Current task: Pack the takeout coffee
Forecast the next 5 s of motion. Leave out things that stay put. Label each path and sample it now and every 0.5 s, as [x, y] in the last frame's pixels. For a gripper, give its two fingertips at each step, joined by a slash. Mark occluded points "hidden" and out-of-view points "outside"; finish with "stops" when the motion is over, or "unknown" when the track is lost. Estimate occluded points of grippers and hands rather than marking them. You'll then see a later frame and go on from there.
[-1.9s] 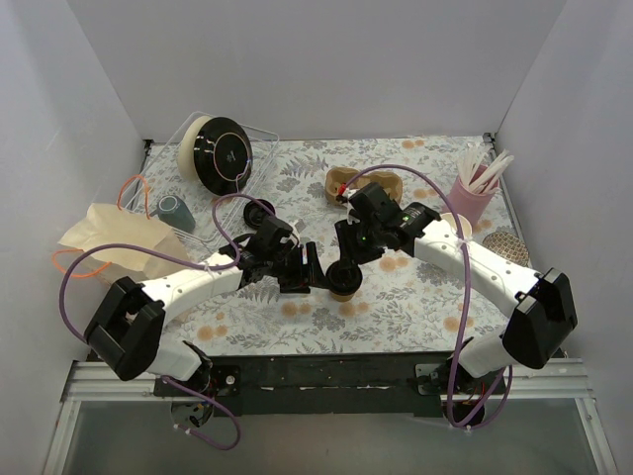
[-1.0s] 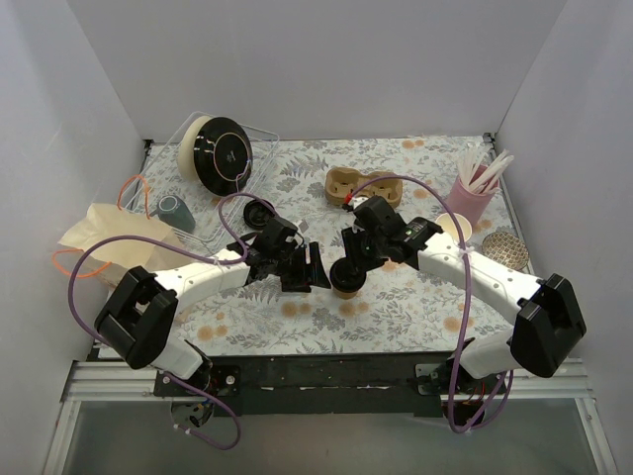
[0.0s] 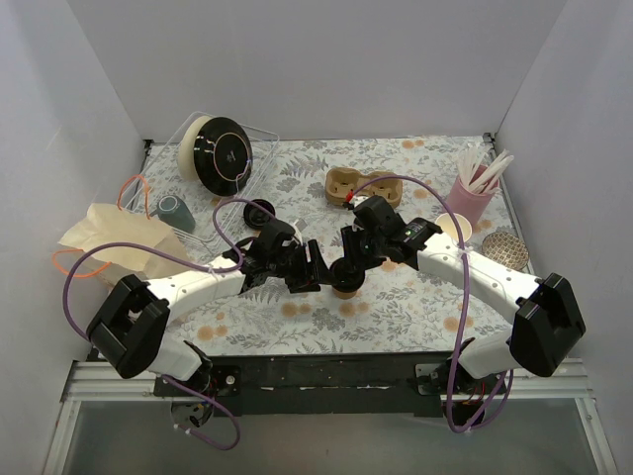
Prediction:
coffee cup with black lid: [347, 279] [346, 278] [346, 277] [345, 277] [346, 278] [346, 280] [351, 280] [389, 293] [429, 299] [440, 293] [447, 288]
robot's left gripper: [320, 289]/[336, 283] [322, 291]/[336, 286] [323, 293]/[336, 288] [312, 272]/[340, 265] [295, 259]/[324, 254] [273, 250]/[303, 250] [263, 251]/[295, 251] [261, 241]/[294, 242] [259, 238]/[293, 240] [255, 234]/[291, 236] [258, 232]/[295, 234]
robot's right gripper: [344, 268]/[353, 265] [344, 268]/[353, 265] [342, 268]/[351, 266] [337, 261]/[354, 256] [333, 268]/[362, 257] [330, 279]/[358, 265] [333, 278]/[360, 265] [368, 288]/[398, 278] [430, 285]/[463, 292] [438, 269]/[469, 278] [435, 272]/[467, 283]

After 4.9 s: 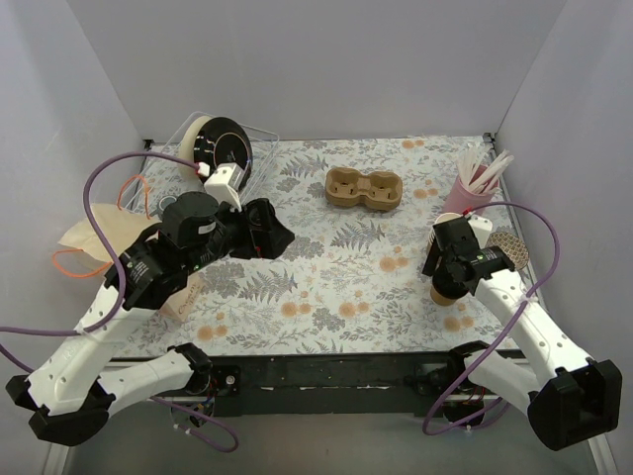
coffee cup with black lid: [447, 287] [450, 292] [452, 295] [454, 295] [445, 291] [430, 284] [424, 281] stops
robot's left gripper: [257, 232]/[294, 234] [258, 228]/[294, 230] [250, 225]/[287, 226] [249, 226]/[287, 228] [251, 228]/[289, 230] [295, 259]/[321, 259] [342, 257]/[364, 253] [373, 249]/[393, 247] [361, 244]/[388, 244] [225, 174]/[262, 156] [153, 232]/[179, 221]
robot's right gripper: [436, 271]/[468, 282] [435, 277]/[470, 289] [438, 278]/[473, 291] [442, 275]/[476, 288] [441, 276]/[472, 288] [422, 267]/[452, 276] [413, 268]/[444, 272] [410, 270]/[442, 271] [415, 245]/[449, 247] [404, 245]/[434, 244] [398, 252]/[421, 249]

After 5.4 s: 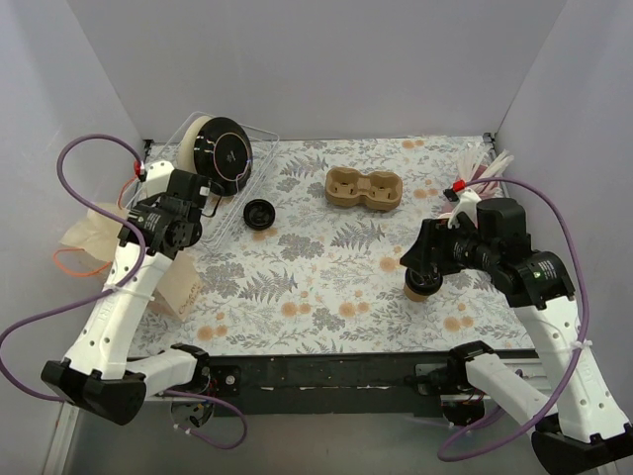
paper bag with orange handles: [133, 259] [133, 261] [133, 263] [132, 263] [136, 263] [164, 261] [205, 259] [240, 259] [275, 260] [291, 260] [292, 259]
robot's left gripper: [161, 235]/[177, 229] [161, 234]/[175, 229] [143, 239]/[173, 233] [137, 245]/[173, 240] [159, 245]/[167, 244] [179, 217]/[181, 217] [218, 222]/[220, 221] [272, 228]/[273, 227] [323, 227]/[325, 227] [329, 229]/[348, 221] [286, 202]/[323, 186]
robot's right gripper: [402, 259]/[424, 256] [400, 259]/[423, 257] [402, 257]/[425, 254] [402, 257]/[425, 255] [403, 261]/[427, 259] [405, 261]/[428, 259] [406, 256]/[430, 254] [408, 257]/[433, 254] [413, 258]/[439, 255] [413, 257]/[440, 254] [412, 223]/[437, 225]

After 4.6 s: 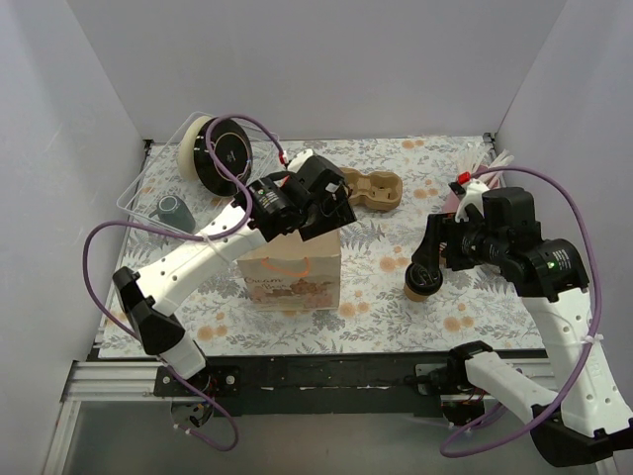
cardboard cup carrier: [364, 187] [364, 187] [364, 187] [364, 187] [364, 187] [364, 187] [364, 187] [364, 184] [363, 173] [363, 162] [362, 150]
robot's left gripper: [326, 229]/[352, 218] [270, 198]/[307, 182] [234, 222]/[278, 218] [217, 238]/[260, 229] [219, 243]/[263, 233] [220, 245]/[263, 233] [221, 246]/[264, 233] [222, 249]/[264, 236] [220, 250]/[262, 237] [226, 253]/[260, 244] [211, 252]/[243, 242]
robot's right gripper: [413, 256]/[440, 252] [409, 216]/[434, 219] [372, 181]/[396, 185] [357, 179]/[379, 180] [357, 180]/[378, 181] [357, 184]/[374, 185] [360, 180]/[371, 181] [361, 178]/[372, 178] [363, 168]/[375, 168] [371, 151]/[384, 152] [364, 139]/[377, 141]

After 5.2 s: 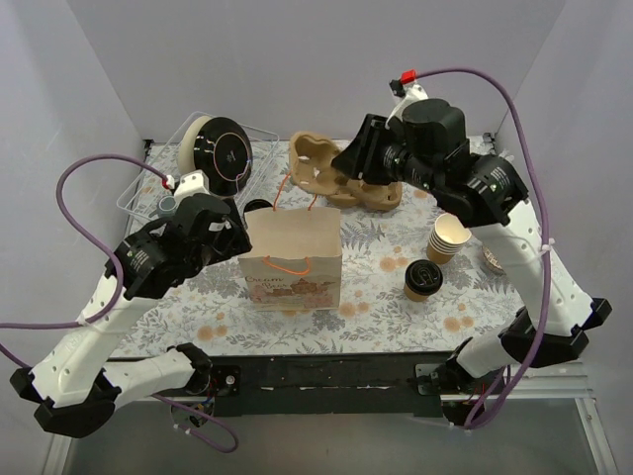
paper bag with orange handles: [292, 259] [292, 259] [292, 259] [293, 259] [297, 261] [300, 263] [302, 265] [303, 267] [304, 269] stops
cardboard cup carrier: [332, 170] [291, 203] [284, 217] [292, 221] [299, 229] [297, 232] [296, 238] [298, 250] [301, 264] [304, 278] [305, 282]
robot's left gripper: [215, 245]/[245, 235] [229, 246]/[246, 241] [239, 244]/[244, 243] [243, 243]/[244, 243] [241, 247]/[243, 246] [248, 250]/[250, 249] [247, 255]/[248, 255] [245, 259]/[246, 258] [231, 254]/[254, 242] [238, 244]/[261, 237] [252, 255]/[258, 253]
robot's right gripper: [336, 160]/[349, 162] [282, 205]/[294, 207] [279, 209]/[292, 211] [291, 215]/[304, 217] [298, 223]/[312, 224] [295, 224]/[309, 224] [301, 233]/[315, 233] [297, 237]/[312, 235] [299, 242]/[313, 241] [309, 251]/[320, 248] [300, 264]/[314, 259]

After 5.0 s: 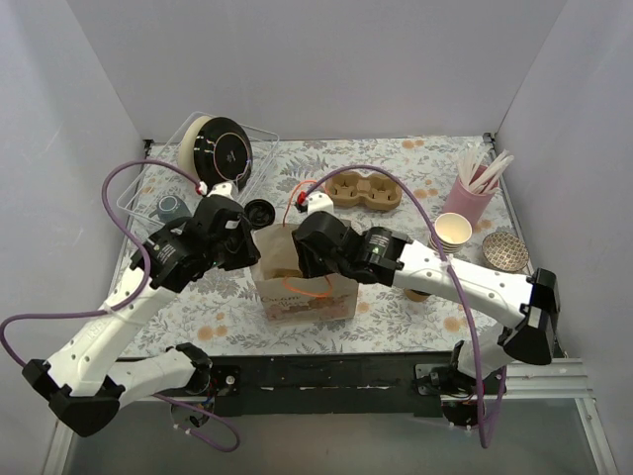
paper bag with orange handles: [306, 272] [309, 250] [317, 280] [314, 277] [307, 273] [306, 264] [306, 261] [307, 250] [308, 241] [311, 245] [311, 249]
cardboard cup carrier: [305, 282] [309, 248] [312, 287] [315, 286] [310, 279] [305, 270] [302, 267] [305, 255] [310, 252] [315, 254] [306, 252]
robot's left gripper: [252, 255]/[258, 253] [271, 235]/[272, 235] [275, 260]/[276, 260] [271, 266]/[273, 267] [262, 257]/[263, 257] [260, 244]/[261, 245] [259, 243]/[261, 243] [263, 244]/[264, 245] [264, 243]/[266, 243] [270, 239]/[272, 239] [267, 243]/[268, 242]
robot's right gripper: [300, 264]/[314, 259] [298, 256]/[313, 241] [307, 272]/[316, 259] [295, 284]/[303, 271] [282, 251]/[299, 230] [339, 226]/[365, 221] [344, 268]/[368, 261] [352, 263]/[352, 263] [356, 246]/[356, 246] [360, 237]/[360, 237] [357, 254]/[357, 254]

